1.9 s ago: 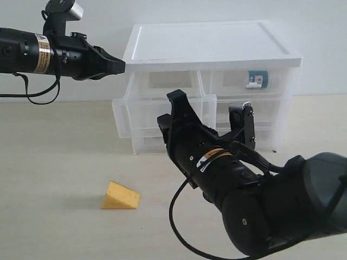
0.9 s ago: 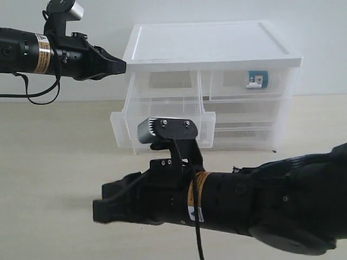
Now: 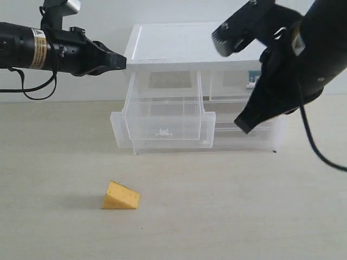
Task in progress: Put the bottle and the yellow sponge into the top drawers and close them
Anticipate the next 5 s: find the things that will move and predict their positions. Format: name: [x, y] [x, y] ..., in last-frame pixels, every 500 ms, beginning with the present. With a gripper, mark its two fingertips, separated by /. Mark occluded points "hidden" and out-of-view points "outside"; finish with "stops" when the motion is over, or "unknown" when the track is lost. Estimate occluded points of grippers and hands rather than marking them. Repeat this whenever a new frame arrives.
yellow wedge sponge: [120, 197] [120, 197] [120, 197] [120, 197] [120, 197] [120, 197] [120, 197] [120, 197] [121, 196] [86, 203] [108, 157]
robot's left gripper: [127, 63]/[129, 64] [124, 34]/[125, 34] [26, 21]/[28, 22] outside [71, 166]/[73, 170] [95, 179]/[85, 215] [112, 180]/[107, 213] [119, 179]/[118, 206] [120, 185]/[119, 203] [93, 189]/[88, 208] [65, 128]/[68, 146]
robot's right gripper: [262, 109]/[262, 109] [253, 92]/[253, 92] [239, 77]/[239, 77] [235, 69]/[235, 69] [232, 64]/[232, 64] [227, 65]/[227, 65] stops

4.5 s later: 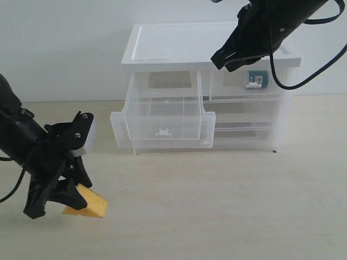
yellow wedge sponge: [86, 203] [108, 157] [130, 112] [156, 80] [172, 92] [167, 114] [165, 123] [165, 121] [166, 110] [167, 96] [167, 86]
small clear plastic drawer: [164, 115] [164, 115] [164, 115] [164, 115] [164, 115] [164, 115] [164, 115] [164, 114] [165, 105] [167, 95] [168, 87]
robot's left gripper: [93, 189]/[88, 208] [65, 128]/[68, 146] [87, 57]/[95, 71] [150, 68]/[159, 79] [166, 76]/[175, 85] [157, 76]/[171, 94] [141, 64]/[143, 67] [140, 151]/[140, 153] [151, 132]/[152, 133] [155, 103]/[157, 104] [155, 88]/[156, 90]
robot's right gripper: [227, 66]/[227, 66] [226, 66]/[226, 66] [218, 63]/[218, 63] [215, 62]/[215, 62] stops

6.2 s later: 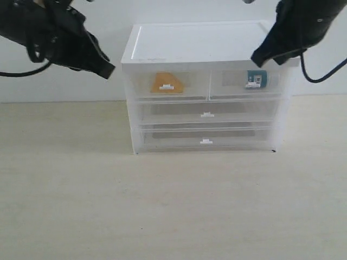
robot's left gripper: [103, 63]/[105, 64] [15, 73]/[17, 73] outside outside outside outside outside outside outside stops
robot's right gripper: [278, 59]/[278, 59] outside outside outside outside outside outside outside outside outside outside

